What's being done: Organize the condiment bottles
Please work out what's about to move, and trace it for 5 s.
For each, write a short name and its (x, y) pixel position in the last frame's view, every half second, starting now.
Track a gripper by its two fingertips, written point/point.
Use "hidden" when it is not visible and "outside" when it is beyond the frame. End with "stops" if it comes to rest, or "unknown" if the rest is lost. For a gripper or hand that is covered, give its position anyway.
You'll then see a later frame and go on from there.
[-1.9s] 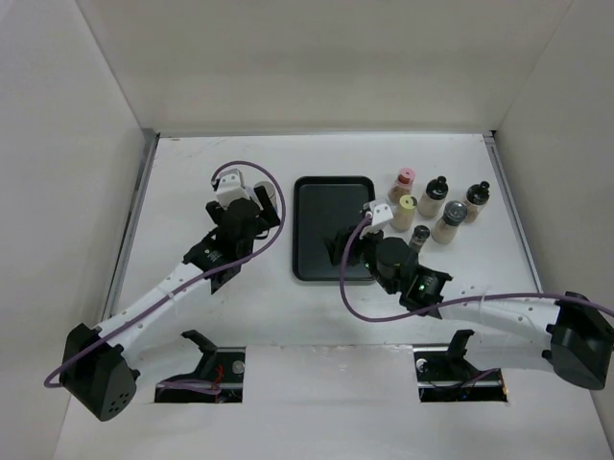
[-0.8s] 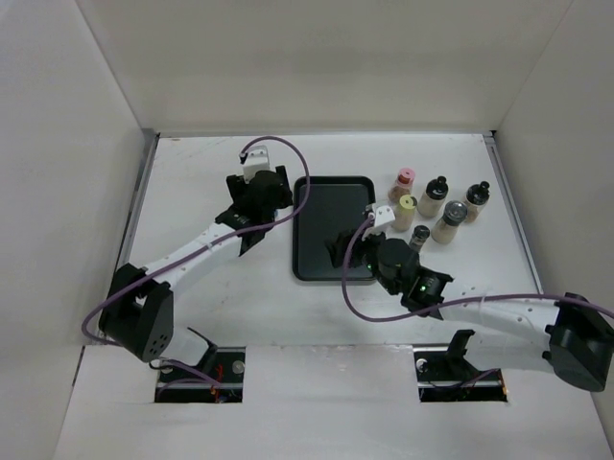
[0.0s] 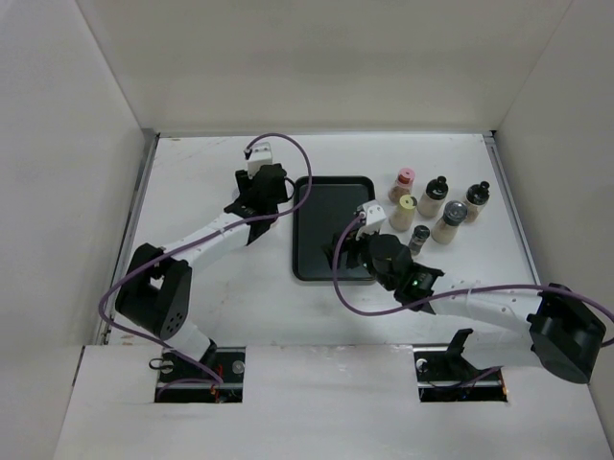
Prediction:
tall blue-label shaker with silver lid: hidden hidden (293, 165) (308, 175) (313, 182) stops
robot's left gripper: (254, 190)/(274, 187) (260, 190)/(280, 188) (276, 150)/(297, 146) (300, 166)/(319, 165) (300, 164)/(328, 164) (303, 130)/(336, 126) (281, 128)/(303, 122) (231, 187)/(261, 177) (232, 202)/(260, 194) (234, 199)/(253, 193) (245, 196)/(266, 192)
robot's right gripper: (322, 244)/(347, 234) (331, 234)/(355, 226) (343, 227)/(368, 221) (350, 221)/(375, 218) (351, 220)/(376, 217) (362, 219)/(367, 219) (359, 223)/(371, 222) (344, 229)/(369, 224) (338, 234)/(363, 228) stops

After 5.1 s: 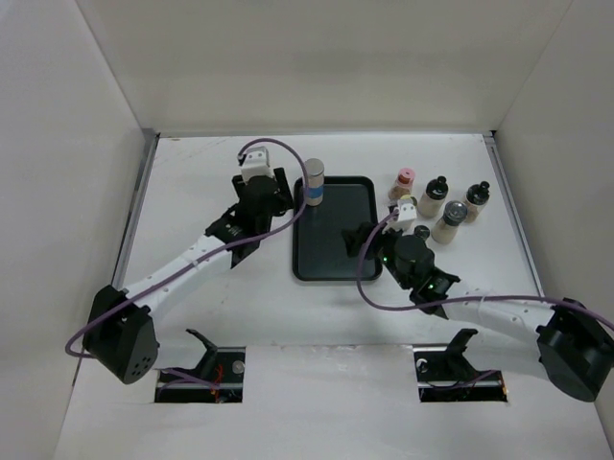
yellow-capped bottle: (404, 213) (404, 213) (404, 213) (404, 213) (404, 213) (403, 212) (388, 199) (341, 182) (339, 187) stops
robot's left gripper: (261, 191)/(283, 188) (296, 199)/(317, 199) (303, 198)/(323, 199) (299, 194)/(334, 196) (246, 233)/(277, 224) (239, 236)/(269, 225) (244, 235)/(273, 225) stops
robot's right gripper: (343, 229)/(367, 225) (379, 213)/(397, 215) (381, 217)/(405, 222) (390, 196)/(416, 204) (397, 195)/(423, 202) (399, 201)/(417, 206) (383, 184)/(400, 187) (336, 172)/(352, 173) (332, 175)/(351, 176) (344, 174)/(367, 176) (391, 165)/(416, 172)

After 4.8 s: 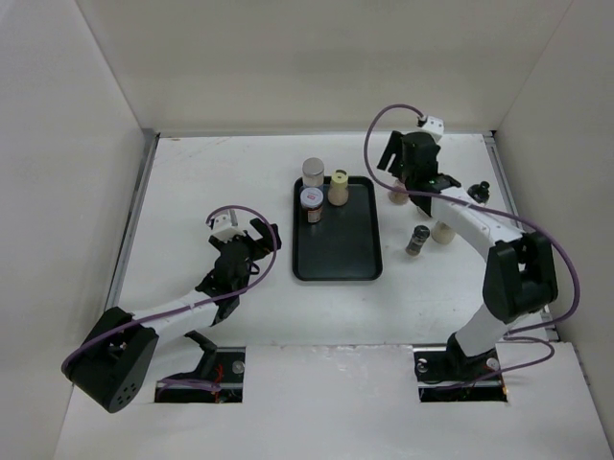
pink-capped bottle: (401, 185) (401, 185) (399, 183) (400, 183) (394, 178) (372, 176) (361, 187) stops
slim dark spice bottle: (417, 241) (417, 241) (417, 241) (417, 241) (417, 241) (417, 241) (417, 241) (417, 241) (417, 241) (416, 239) (380, 211)
robot's right gripper: (384, 156)/(408, 164) (394, 175)/(411, 179) (397, 173)/(415, 178) (395, 166)/(415, 171) (397, 168)/(412, 172) (360, 165)/(377, 166) (355, 177)/(374, 178) (380, 171)/(405, 176) (415, 228)/(441, 236) (413, 228)/(427, 232) (383, 197)/(398, 200)

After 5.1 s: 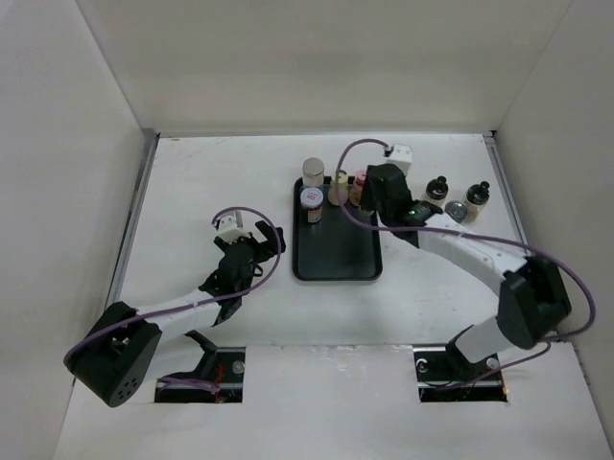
slim dark spice bottle: (369, 202) (337, 204) stops
shaker with clear grey lid: (449, 222) (449, 222) (449, 222) (449, 222) (449, 222) (440, 221) (417, 216) (365, 202) (360, 203) stops
robot's right gripper: (366, 190)/(381, 192) (330, 195)/(344, 194) (327, 197)/(348, 196) (398, 181)/(426, 189) (444, 202)/(474, 216) (445, 203)/(467, 214) (415, 198)/(437, 205) (356, 186)/(378, 188) (351, 189)/(372, 190) (358, 179)/(385, 182) (423, 180)/(451, 191)

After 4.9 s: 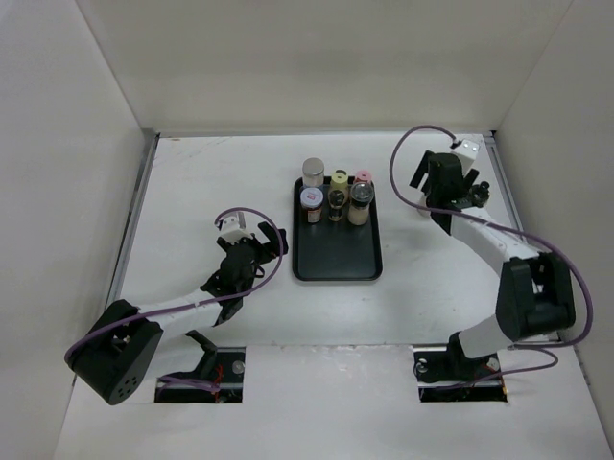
black-capped bottle of white powder: (433, 196) (431, 196) (395, 215) (341, 243) (317, 252) stops
black-capped bottle of brown powder: (472, 202) (472, 202) (472, 202) (472, 202) (472, 202) (472, 202) (472, 202) (472, 202) (440, 204) (378, 231) (358, 246)
robot's left gripper: (254, 238)/(283, 229) (254, 238)/(283, 229) (253, 237)/(282, 229) (243, 237)/(270, 225) stops
robot's right gripper: (424, 175)/(452, 187) (428, 184)/(447, 191) (407, 195)/(429, 200) (330, 238)/(351, 235) (298, 246)/(322, 240) (356, 201)/(381, 203) (469, 175)/(495, 193) (470, 183)/(494, 199) (448, 192)/(470, 203) (361, 221)/(384, 223) (342, 238)/(372, 236)

